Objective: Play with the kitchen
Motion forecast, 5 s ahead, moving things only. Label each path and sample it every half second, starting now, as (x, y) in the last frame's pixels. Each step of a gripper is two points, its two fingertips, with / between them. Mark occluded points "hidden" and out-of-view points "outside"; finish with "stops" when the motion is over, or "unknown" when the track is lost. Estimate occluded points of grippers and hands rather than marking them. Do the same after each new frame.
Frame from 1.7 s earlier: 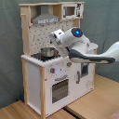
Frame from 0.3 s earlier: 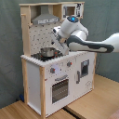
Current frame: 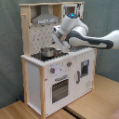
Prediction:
white robot gripper: (53, 43)/(60, 51) (54, 43)/(60, 51) (52, 45)/(58, 52) (49, 46)/(55, 53) (47, 47)/(53, 53) (47, 48)/(53, 54) (49, 51)/(56, 57) (51, 45)/(57, 51) (52, 40)/(58, 46) (54, 38)/(61, 45) (57, 36)/(63, 44)

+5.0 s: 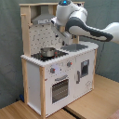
white robot gripper: (57, 36)/(63, 44) (59, 36)/(66, 44) (60, 37)/(67, 45) (60, 41)/(66, 49) (58, 48)/(65, 55) (56, 54)/(63, 62) (55, 59)/(62, 66) (54, 62)/(62, 67) (54, 64)/(62, 68) (54, 65)/(62, 68) (54, 67)/(63, 68)

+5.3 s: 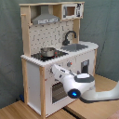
white robot gripper: (54, 68)/(63, 68) (55, 69)/(64, 68) (56, 70)/(65, 68) (57, 71)/(66, 69) (58, 71)/(68, 69) (60, 71)/(69, 70) (61, 72)/(70, 69) (61, 72)/(71, 68) (62, 73)/(71, 69) (63, 74)/(72, 71) (63, 75)/(72, 73)

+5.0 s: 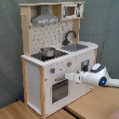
white robot gripper: (63, 75)/(72, 73) (63, 75)/(72, 75) (64, 75)/(72, 78) (65, 75)/(71, 79) (65, 75)/(71, 80) (66, 74)/(71, 81) (66, 74)/(70, 82) (66, 73)/(70, 82) (66, 73)/(68, 83) (64, 72)/(66, 83) (65, 71)/(67, 82)

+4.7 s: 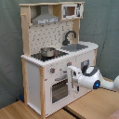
white robot gripper: (64, 72)/(65, 83) (66, 71)/(67, 81) (68, 70)/(70, 80) (69, 69)/(71, 78) (69, 68)/(72, 77) (68, 67)/(72, 74) (67, 67)/(73, 73) (66, 67)/(73, 71) (65, 68)/(73, 69) (64, 68)/(73, 68) (64, 65)/(73, 66)

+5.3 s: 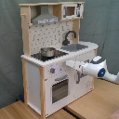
white robot gripper: (64, 63)/(73, 64) (64, 62)/(72, 65) (65, 63)/(74, 66) (67, 64)/(76, 65) (68, 65)/(77, 66) (67, 65)/(76, 65) (63, 62)/(72, 62) (63, 52)/(71, 53) (63, 44)/(71, 47) (63, 43)/(70, 47) (63, 42)/(69, 48)

